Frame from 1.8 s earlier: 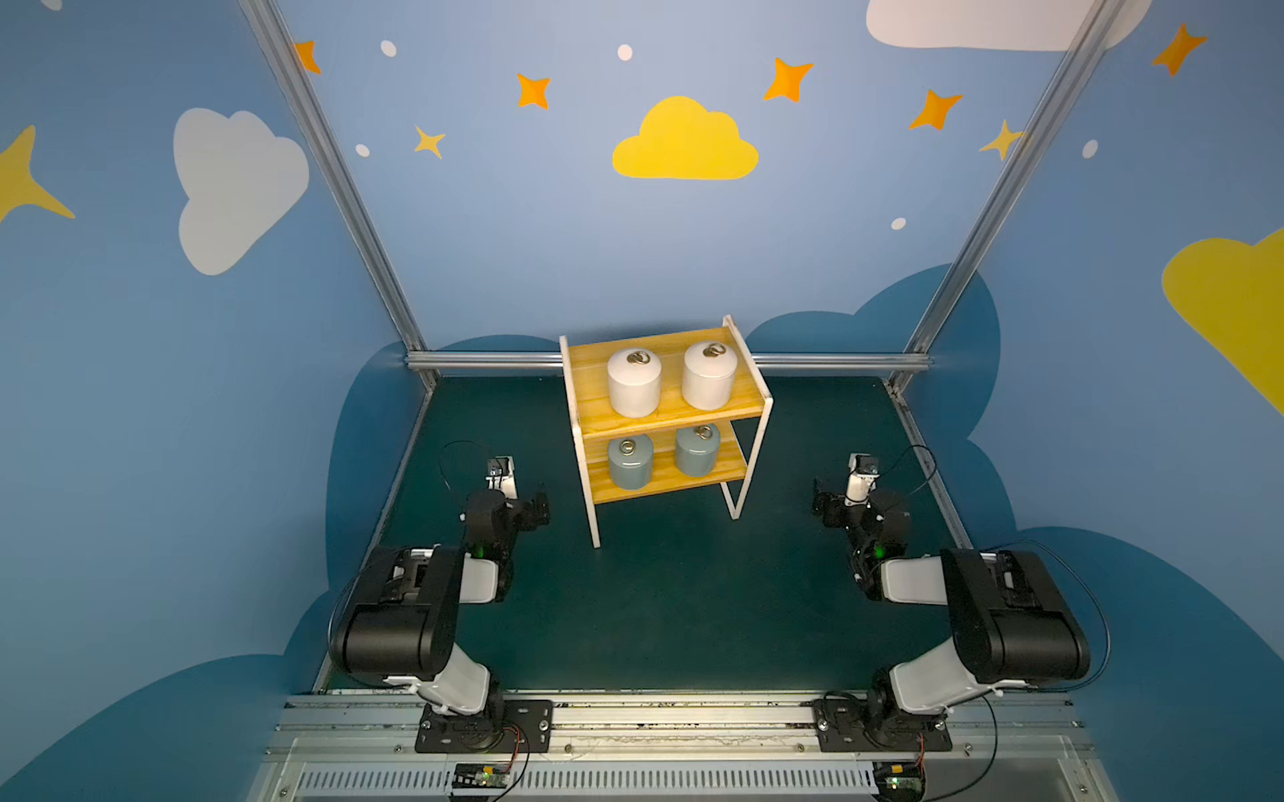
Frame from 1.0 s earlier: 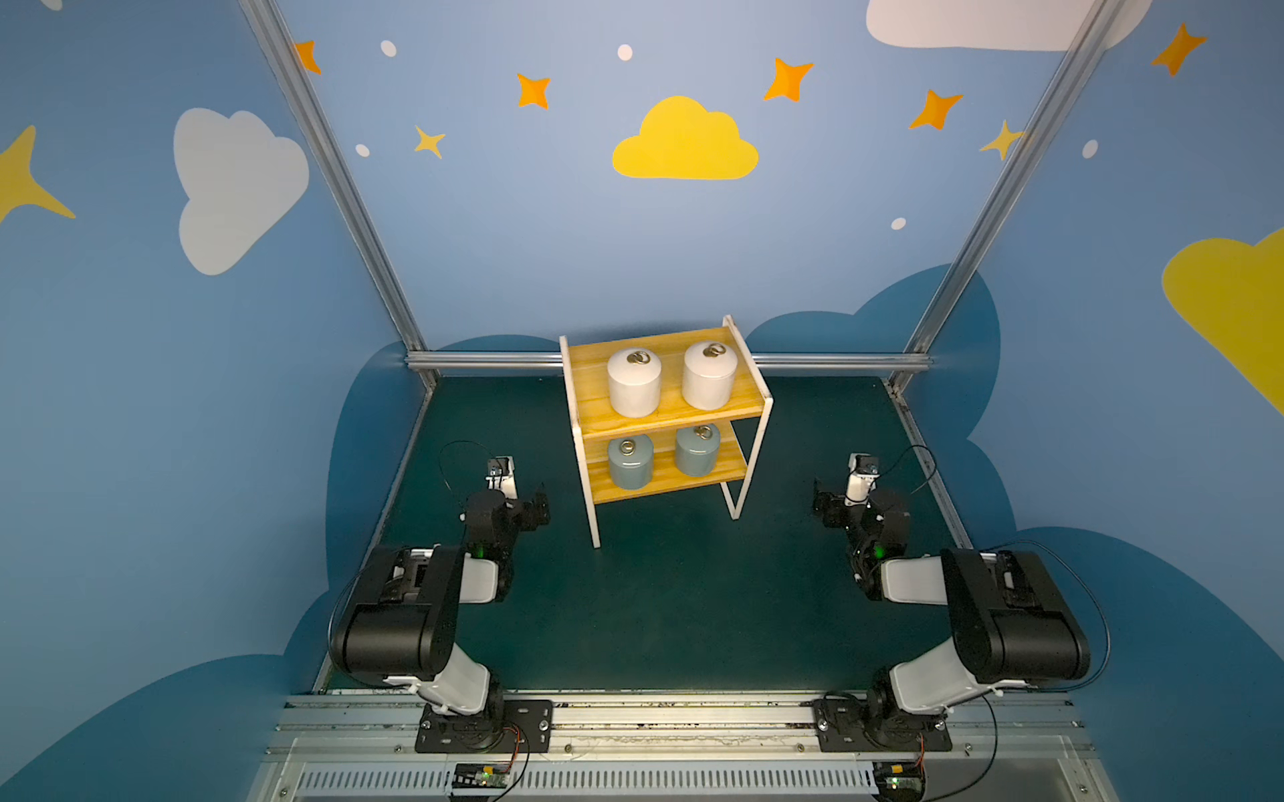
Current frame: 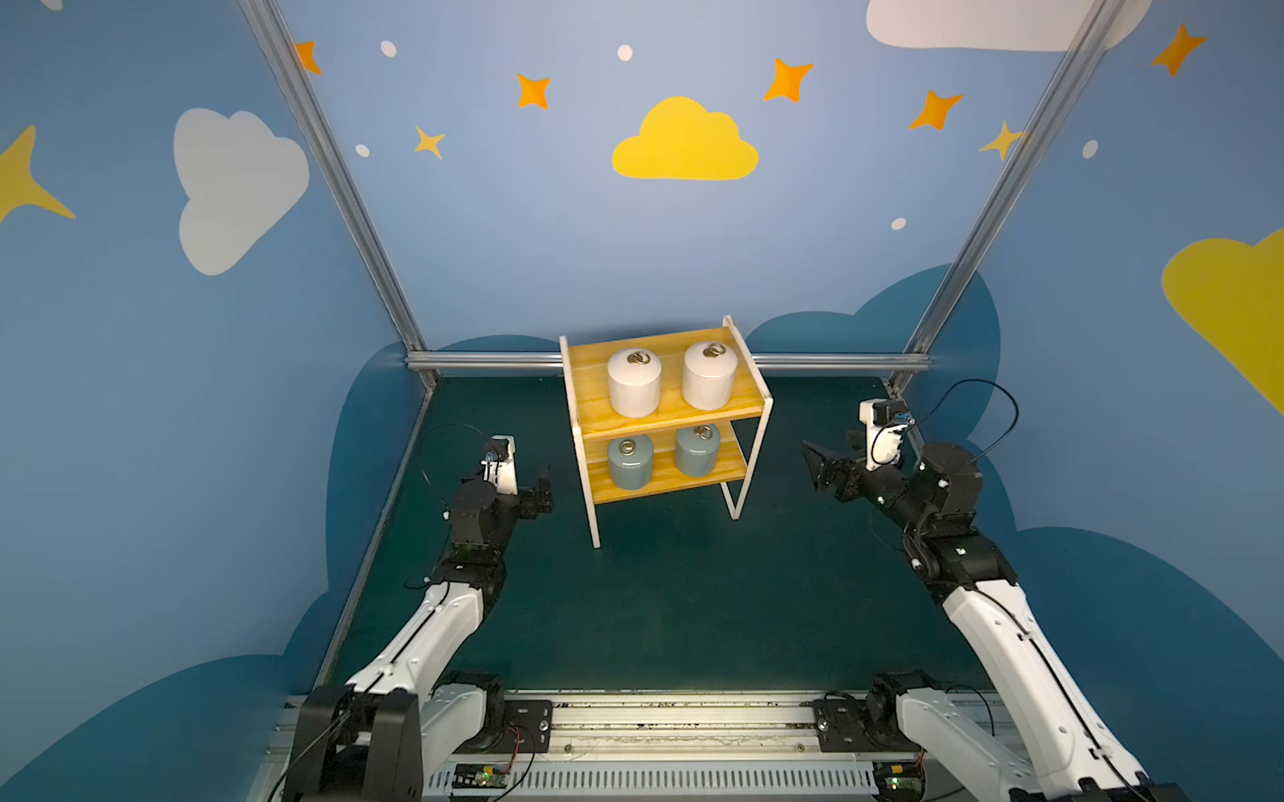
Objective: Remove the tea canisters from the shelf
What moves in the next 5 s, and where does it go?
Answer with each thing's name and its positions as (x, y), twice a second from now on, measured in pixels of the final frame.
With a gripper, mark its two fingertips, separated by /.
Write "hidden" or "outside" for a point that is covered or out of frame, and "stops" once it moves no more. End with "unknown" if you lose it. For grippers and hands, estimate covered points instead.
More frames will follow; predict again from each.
left gripper: (548, 469)/(488, 469) (558, 471)/(495, 463) (566, 478)/(507, 465) (577, 484)/(521, 467) (586, 485)/(530, 466) (591, 482)/(535, 462) stops
right gripper: (802, 443)/(861, 435) (780, 453)/(827, 431) (744, 435)/(785, 409) (719, 410)/(759, 383) (700, 392)/(740, 367) (688, 384)/(728, 358) (682, 380)/(722, 354) (681, 377)/(719, 353) (682, 375)/(718, 353) (683, 377)/(719, 354) (688, 390)/(725, 365)

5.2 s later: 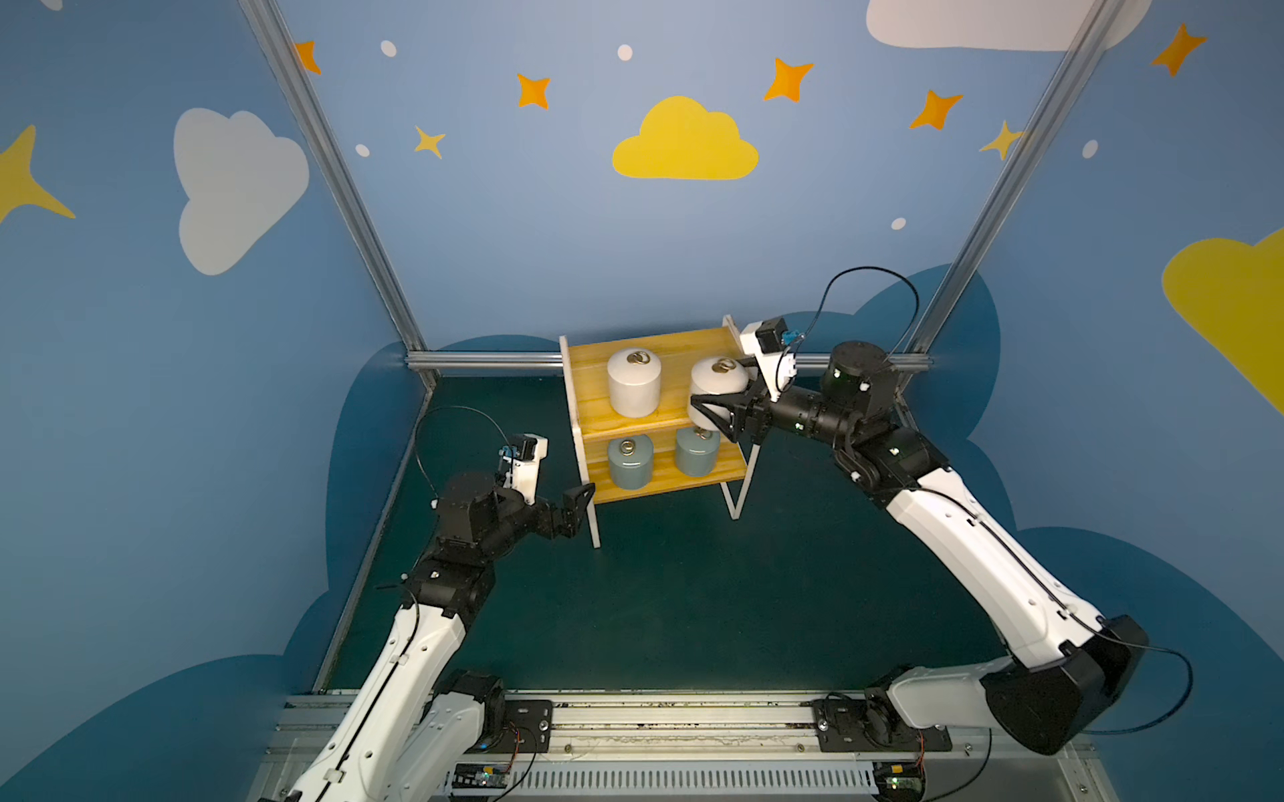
white tea canister: (718, 393) (712, 459) (706, 540) (697, 591) (672, 600) (644, 603) (633, 604) (630, 612) stops
right gripper: (690, 397)/(728, 371) (686, 469)/(726, 439) (683, 553)/(717, 523) (678, 606)/(707, 575) (654, 614)/(682, 584) (626, 617)/(654, 587) (615, 618)/(643, 588) (612, 626)/(640, 596) stops

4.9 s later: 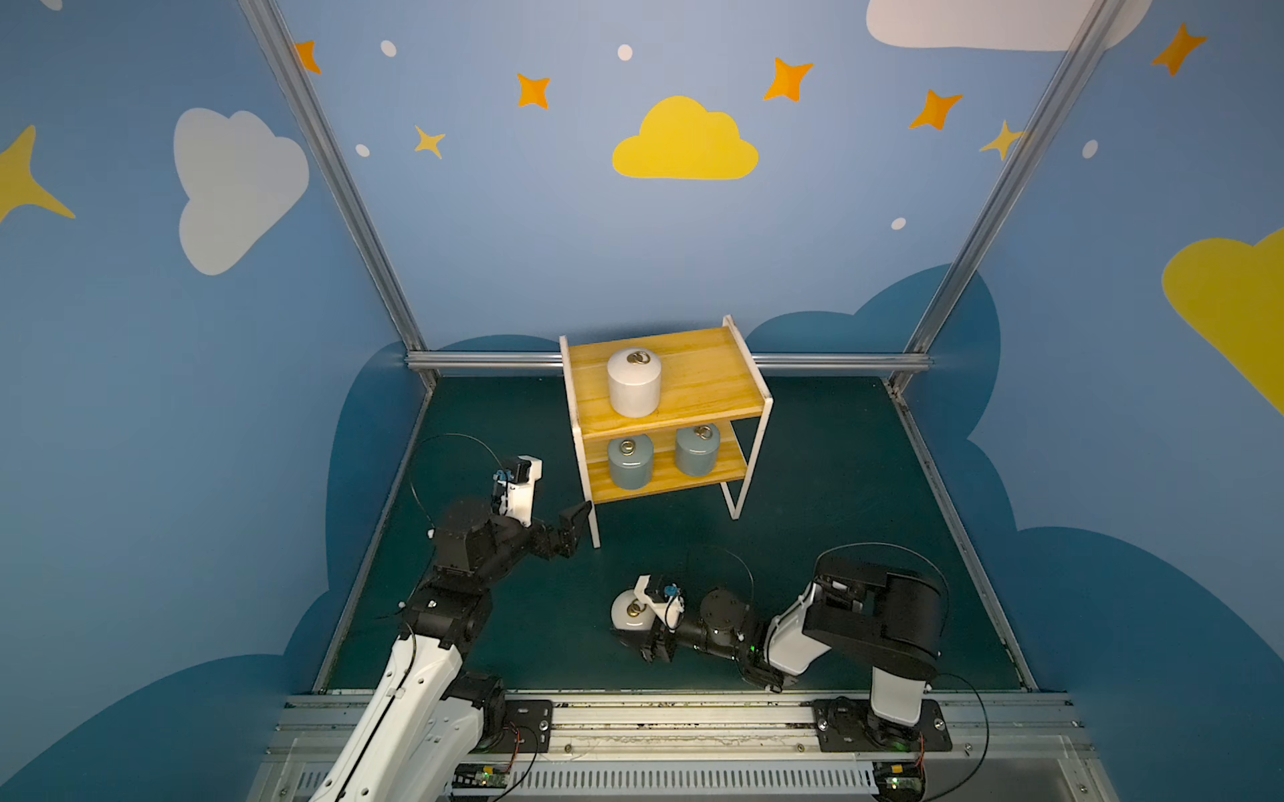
left gripper: (592, 501)/(536, 481) (590, 503)/(536, 483) (587, 503)/(533, 483) (581, 468)/(520, 448) (604, 416)/(548, 388) (637, 394)/(587, 360) (656, 390)/(611, 354) (664, 384)/(622, 351) stops
right gripper: (616, 632)/(642, 601) (613, 628)/(640, 593) (615, 623)/(642, 580) (653, 589)/(682, 545) (689, 554)/(724, 516) (695, 537)/(731, 502) (694, 532)/(730, 497) stops

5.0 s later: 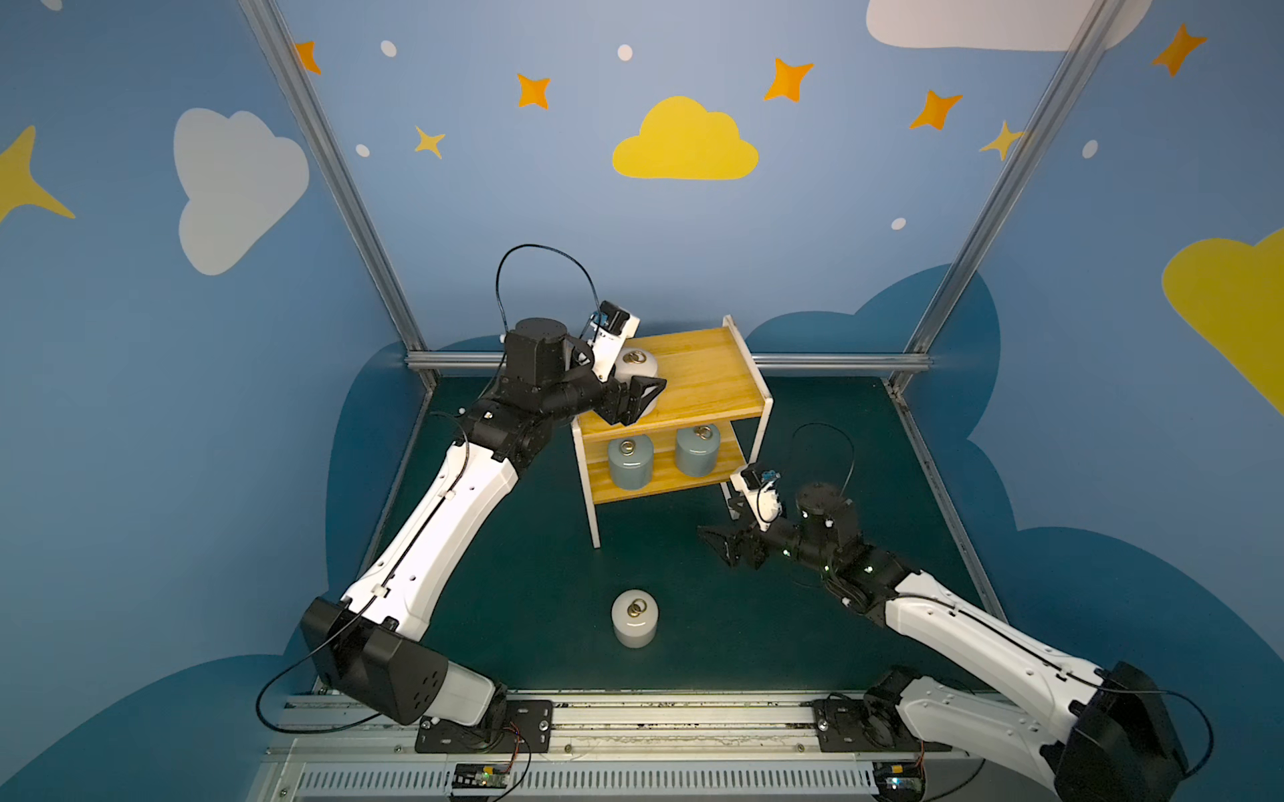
white tea canister: (632, 381) (602, 394) (573, 432) (571, 477) (574, 516) (575, 545) (574, 566) (574, 585) stops
left gripper: (666, 379)/(626, 355) (638, 393)/(592, 366) (611, 427)/(560, 406) (606, 473)/(556, 453) (603, 512)/(556, 495) (601, 539)/(555, 526) (599, 558)/(552, 550) (598, 577)/(552, 569) stops
right gripper: (696, 527)/(732, 491) (697, 525)/(733, 491) (703, 522)/(741, 488) (716, 516)/(756, 484) (725, 514)/(767, 483) (733, 515)/(773, 485) stops

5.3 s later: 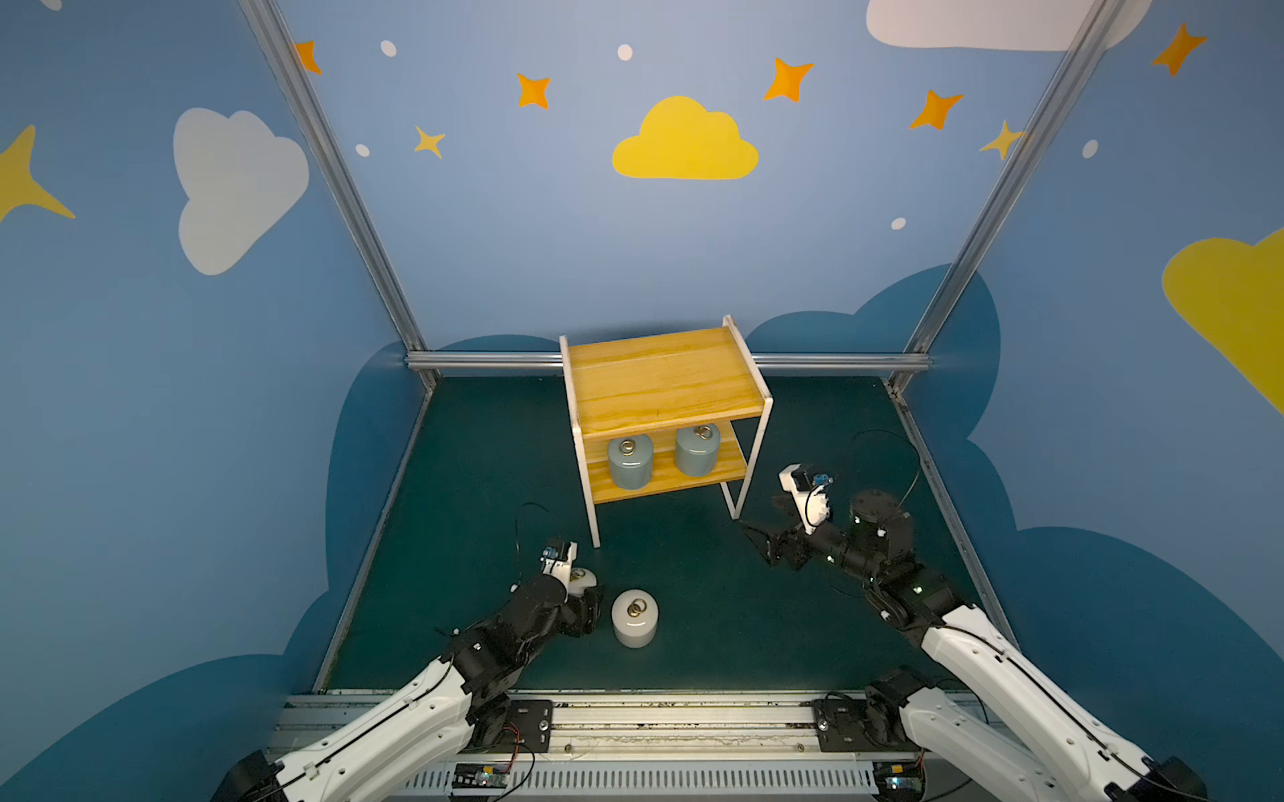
left gripper: (602, 585)/(556, 579) (602, 587)/(556, 581) (602, 589)/(557, 583) (603, 594)/(558, 588) (605, 595)/(557, 589) (606, 595)/(554, 589) (606, 590)/(554, 581) (608, 566)/(556, 554) (597, 532)/(544, 517) (581, 508)/(526, 493) (576, 501)/(517, 487)
right gripper: (738, 523)/(776, 493) (738, 525)/(776, 494) (738, 526)/(776, 495) (738, 527)/(776, 496) (738, 527)/(776, 497) (740, 529)/(778, 497) (740, 529)/(778, 497) (739, 528)/(777, 497) (717, 533)/(753, 500) (681, 530)/(716, 495) (645, 509)/(683, 475)

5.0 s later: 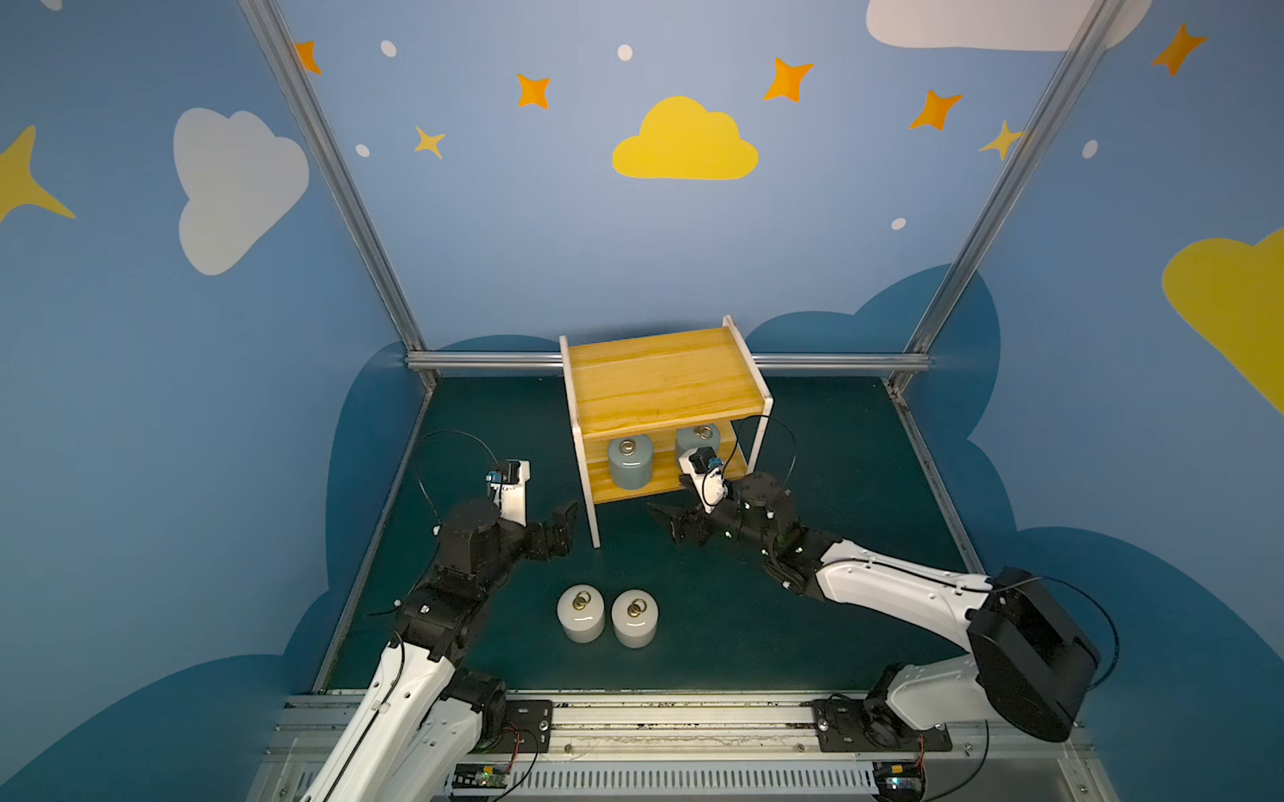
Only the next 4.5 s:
blue tea canister: (630, 461) (630, 461) (630, 461) (630, 461) (630, 461) (630, 461) (629, 462) (632, 466) (639, 472) (654, 485)
right gripper: (646, 509)/(684, 475) (631, 502)/(671, 472) (623, 492)/(666, 466) (617, 486)/(661, 460) (610, 480)/(653, 455) (606, 475)/(648, 452) (604, 473)/(645, 452) (608, 478)/(648, 457) (616, 487)/(656, 464) (630, 501)/(670, 477)

